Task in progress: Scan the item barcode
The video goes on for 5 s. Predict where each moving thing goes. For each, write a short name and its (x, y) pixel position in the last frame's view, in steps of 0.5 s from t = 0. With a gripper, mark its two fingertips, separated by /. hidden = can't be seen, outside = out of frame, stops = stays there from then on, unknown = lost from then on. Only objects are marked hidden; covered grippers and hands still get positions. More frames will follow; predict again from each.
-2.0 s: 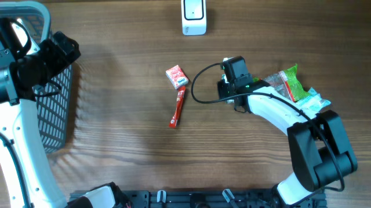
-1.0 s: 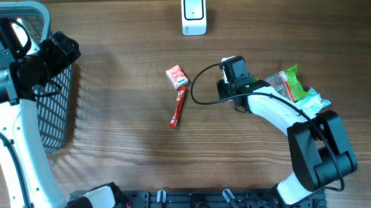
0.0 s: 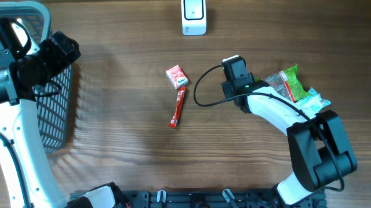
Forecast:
robot's right gripper: (235, 83)/(240, 82) (227, 86)/(231, 84) (230, 89)/(234, 86) (221, 94)/(229, 90) (219, 91)/(223, 89) (237, 81)/(241, 79) (238, 89)/(246, 85) (229, 90)/(240, 83) (229, 88)/(229, 88) (246, 71)/(246, 71) (249, 76)/(249, 76)

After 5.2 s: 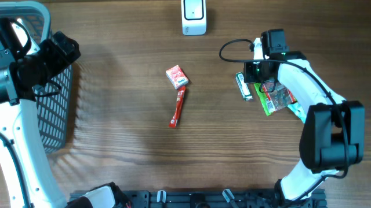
small green and white box: (244, 86) (231, 92) (220, 97) (220, 97) (220, 97) (220, 97) (219, 98) (220, 96) (222, 92) stops
robot's right gripper: (248, 76)/(248, 76) (238, 86)/(238, 86) (223, 92)/(235, 89) (218, 91)/(229, 87) (214, 97)/(223, 93) (215, 95)/(222, 92) (216, 99)/(222, 96) (216, 97)/(220, 96) (220, 94)/(226, 93) (224, 90)/(227, 89) (218, 90)/(220, 90)

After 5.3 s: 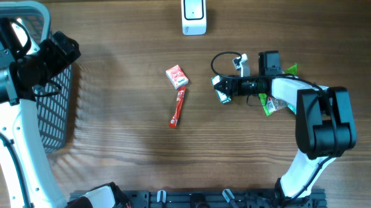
small green and white box: (221, 90) (222, 90) (223, 90) (223, 90) (223, 91) (225, 92) (209, 60) (192, 28) (190, 5) (189, 10) (191, 15)
robot's right gripper: (216, 87)/(223, 87) (224, 78)/(241, 78) (223, 88)/(239, 84) (217, 95)/(234, 89) (221, 94)/(230, 90) (224, 96)/(229, 94) (227, 64)/(232, 63) (189, 25)/(193, 25) outside (186, 13)/(187, 15) (188, 19)/(189, 22)

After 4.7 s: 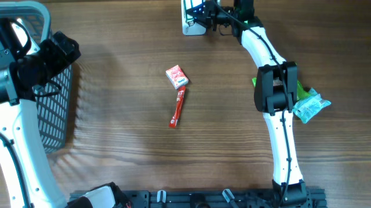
small green and white box: (189, 12) (193, 15) (226, 17) (237, 39) (242, 65) (247, 92) (255, 97) (259, 96) stops
red stick sachet: (177, 107) (177, 107) (177, 107) (177, 107) (177, 107) (177, 107) (177, 107) (177, 107) (177, 107) (177, 107) (186, 102)
robot's right gripper: (187, 14)/(187, 17) (190, 18)/(191, 21) (220, 13)/(223, 15) (248, 71)/(252, 71) (237, 97)/(263, 96) (230, 84)/(239, 83) (249, 93)/(249, 93) (199, 89)/(220, 86) (170, 105)/(183, 105) (173, 111)/(183, 113) (179, 113)/(179, 113)

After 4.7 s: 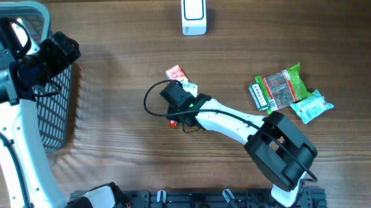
red stick sachet: (177, 107) (192, 99) (218, 100) (233, 100) (233, 100) (235, 96) (236, 91) (238, 87) (233, 98) (230, 99) (229, 99)
robot's right gripper: (174, 111)/(181, 113) (194, 105)/(194, 105) (233, 100)/(233, 100) (232, 106)/(236, 104) (225, 103)/(232, 100) (228, 100)/(234, 99) (228, 113)/(235, 113) (242, 98)/(242, 98) (237, 107)/(238, 107) (231, 110)/(235, 108) (223, 110)/(232, 104)

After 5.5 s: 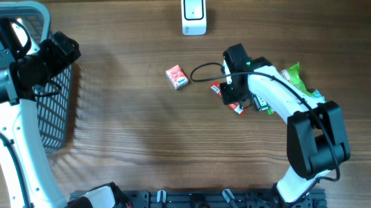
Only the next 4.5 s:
red stick sachet: (228, 98) (230, 96) (230, 96) (227, 97) (225, 99) (225, 99) (225, 99) (225, 99) (224, 98) (220, 94)
robot's right gripper: (230, 99)/(230, 99) (226, 108)/(228, 108) (239, 90)/(242, 89) (234, 104)/(236, 103) (229, 97)/(240, 93) (229, 110)/(238, 107) (229, 109)/(236, 105) (229, 111)/(236, 108) (231, 113)/(231, 113) (226, 106)/(227, 106)

